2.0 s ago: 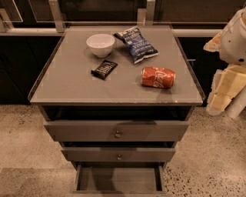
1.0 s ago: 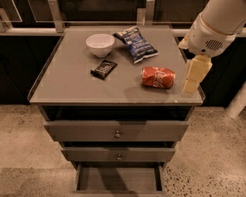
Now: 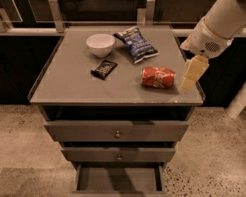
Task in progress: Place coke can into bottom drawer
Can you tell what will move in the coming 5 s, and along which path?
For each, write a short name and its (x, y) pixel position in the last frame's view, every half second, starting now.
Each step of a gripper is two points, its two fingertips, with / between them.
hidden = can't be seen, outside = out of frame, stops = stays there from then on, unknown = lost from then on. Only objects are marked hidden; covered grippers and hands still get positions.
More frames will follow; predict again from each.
red coke can: (158, 77) (158, 77) (158, 77) (158, 77) (156, 76) (156, 76) (156, 77) (171, 84) (185, 86) (191, 101) (196, 116)
robot gripper: (183, 92)/(182, 81) (171, 89)/(172, 77) (164, 92)/(165, 77) (159, 94)/(161, 77) (156, 90)/(159, 73) (157, 89)/(159, 73) (157, 87)/(159, 73) (171, 94)/(172, 78) (185, 97)/(184, 80) (189, 112)/(190, 95) (193, 127)/(195, 109)

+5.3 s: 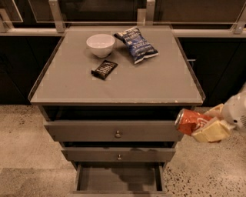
red coke can: (199, 125) (198, 138) (197, 150) (185, 166) (173, 179) (162, 176) (158, 175) (154, 177) (151, 178) (150, 180) (149, 179)
robot gripper: (196, 137)/(199, 119) (194, 148)/(198, 131) (192, 159)/(198, 142) (181, 174)/(188, 160) (169, 185)/(175, 173) (158, 182)/(163, 171) (155, 181)/(159, 170) (151, 182)/(155, 172) (149, 183)/(152, 173) (147, 184)/(151, 175) (145, 183)/(149, 174)

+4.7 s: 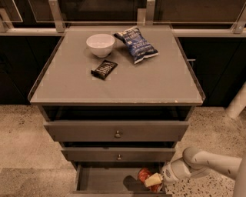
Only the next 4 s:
red coke can: (150, 180) (148, 179) (147, 177) (145, 177) (143, 178) (140, 180) (139, 181) stops
robot gripper: (146, 184)/(150, 175) (144, 182)/(149, 174) (143, 181)/(147, 172) (141, 180)/(145, 172) (138, 180)/(142, 173) (135, 181)/(140, 174) (135, 182)/(139, 175) stops

